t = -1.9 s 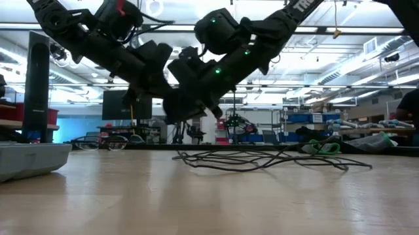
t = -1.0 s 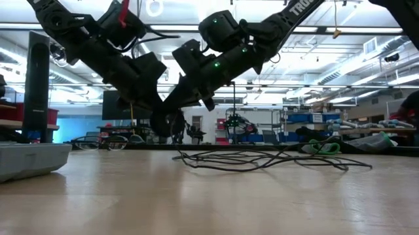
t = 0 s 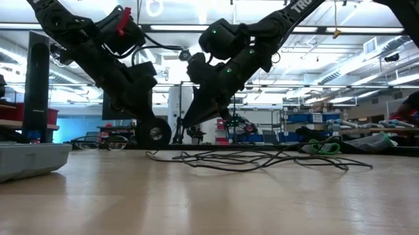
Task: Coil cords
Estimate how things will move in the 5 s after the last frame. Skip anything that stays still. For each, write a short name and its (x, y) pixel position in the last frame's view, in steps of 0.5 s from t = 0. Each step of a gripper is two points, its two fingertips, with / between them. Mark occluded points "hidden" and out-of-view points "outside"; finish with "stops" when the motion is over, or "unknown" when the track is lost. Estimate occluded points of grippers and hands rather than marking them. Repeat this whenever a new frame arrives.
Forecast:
black cord spool: (154, 133) (156, 132) (157, 135) (161, 139) (165, 134) (168, 131) (168, 133) (162, 138) stops
robot's left gripper: (158, 125)/(158, 125) (161, 123)/(161, 123) (162, 123)/(162, 123) (164, 130)/(164, 130) (168, 125)/(168, 125) (170, 123)/(170, 123) (169, 125)/(169, 125) (165, 130)/(165, 130) (165, 128)/(165, 128) stops
robot's right gripper: (182, 125)/(183, 126) (171, 123)/(177, 128) (155, 144)/(163, 146) (149, 157)/(158, 159) (163, 162)/(163, 162) (162, 141)/(162, 141) (163, 115)/(163, 115) (188, 124)/(188, 124) (164, 130)/(168, 131) (152, 159)/(161, 158) (167, 153)/(167, 153)

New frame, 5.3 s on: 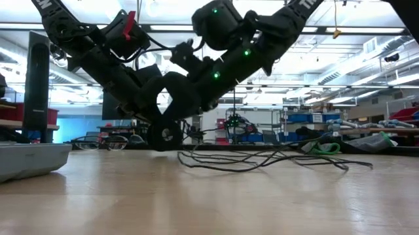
black cord spool: (164, 135) (162, 138) (166, 135) (167, 131) (157, 117) (152, 107) (158, 105) (165, 105) (172, 105) stops
robot's left gripper: (167, 127)/(167, 127) (164, 131)/(164, 131) (170, 126)/(170, 126) (170, 124)/(170, 124) (159, 110)/(159, 110) (155, 98)/(155, 98) (161, 91)/(161, 91) (172, 101)/(172, 101) (174, 99)/(174, 99) (172, 99)/(172, 99) (173, 96)/(173, 96)
robot's right gripper: (162, 120)/(162, 120) (189, 127)/(189, 127) (189, 152)/(189, 152) (189, 156)/(192, 155) (190, 157)/(193, 156) (191, 157)/(191, 157) (165, 139)/(165, 139) (150, 118)/(150, 118) (155, 121)/(155, 121) (176, 126)/(176, 126) (169, 135)/(169, 135)

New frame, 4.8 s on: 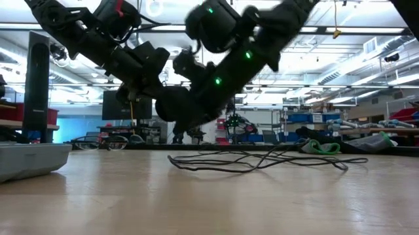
black cord spool: (172, 105) (170, 109) (168, 114) (157, 122) (159, 119) (159, 119) (160, 117) (171, 103) (173, 98) (169, 106) (163, 114)
robot's left gripper: (172, 98)/(172, 98) (169, 101)/(169, 101) (167, 108)/(167, 108) (158, 114)/(158, 114) (157, 118)/(157, 118) (159, 116)/(159, 116) (161, 114)/(161, 114) (171, 100)/(171, 100) (176, 91)/(176, 91) (173, 98)/(173, 98) (166, 109)/(166, 109)
robot's right gripper: (176, 132)/(176, 132) (172, 137)/(172, 137) (182, 144)/(182, 144) (173, 126)/(173, 126) (188, 130)/(188, 130) (181, 124)/(181, 124) (170, 100)/(170, 100) (170, 104)/(170, 104) (175, 108)/(175, 108) (174, 108)/(175, 109) (171, 107)/(175, 108)

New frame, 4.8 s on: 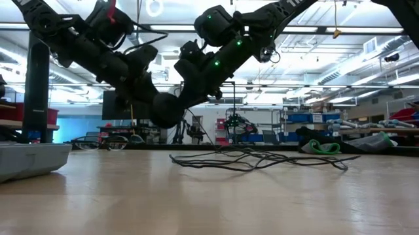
black cord spool: (167, 110) (158, 121) (160, 131) (163, 138) (167, 138) (170, 138) stops
robot's left gripper: (168, 106)/(168, 106) (160, 115)/(160, 115) (152, 125)/(152, 125) (163, 140)/(163, 140) (164, 140)/(164, 140) (169, 138)/(169, 138) (173, 135)/(173, 135) stops
robot's right gripper: (173, 108)/(175, 108) (175, 112)/(179, 113) (178, 134)/(183, 136) (175, 133)/(180, 134) (177, 127)/(177, 127) (168, 113)/(168, 113) (179, 124)/(179, 124) (186, 125)/(187, 126) (196, 118)/(199, 120) (213, 128)/(216, 129) (242, 139)/(242, 139)

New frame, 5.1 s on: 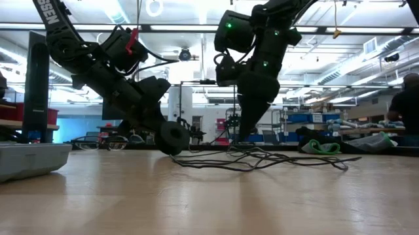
black cord spool: (172, 138) (172, 138) (172, 138) (173, 138) (173, 138) (174, 138) (174, 138) (174, 138) (174, 138) (180, 130) (182, 128)
robot's left gripper: (172, 135)/(172, 135) (172, 135)/(172, 135) (172, 135)/(172, 135) (173, 134)/(173, 134) (174, 133)/(174, 133) (174, 132)/(174, 132) (175, 132)/(175, 132) (175, 132)/(175, 132) (175, 131)/(175, 131) (180, 124)/(180, 124) (183, 120)/(183, 120)
robot's right gripper: (240, 137)/(241, 137) (237, 107)/(238, 109) (284, 135)/(286, 135) (261, 110)/(267, 111) (193, 110)/(198, 110) (183, 156)/(190, 156) (190, 144)/(196, 142) (198, 143)/(204, 141) (202, 155)/(205, 154) (194, 154)/(194, 154) (170, 130)/(170, 130)

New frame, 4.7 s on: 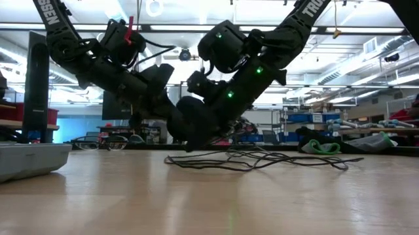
black cord spool: (184, 124) (180, 130) (176, 136) (173, 138) stops
robot's left gripper: (184, 118)/(184, 118) (180, 125)/(180, 125) (177, 130)/(177, 130) (174, 133)/(174, 133) (169, 139)/(169, 139) (168, 139)/(168, 139) (168, 139)/(168, 139) (170, 138)/(170, 138) (170, 138)/(170, 138) (170, 138)/(170, 138) (175, 134)/(175, 134)
robot's right gripper: (186, 149)/(186, 149) (171, 123)/(171, 123) (194, 128)/(194, 128) (207, 146)/(210, 146) (204, 131)/(206, 131) (205, 114)/(208, 115) (203, 108)/(205, 108) (198, 92)/(199, 91) (202, 99)/(203, 97) (202, 96)/(202, 96) (218, 112)/(218, 112)

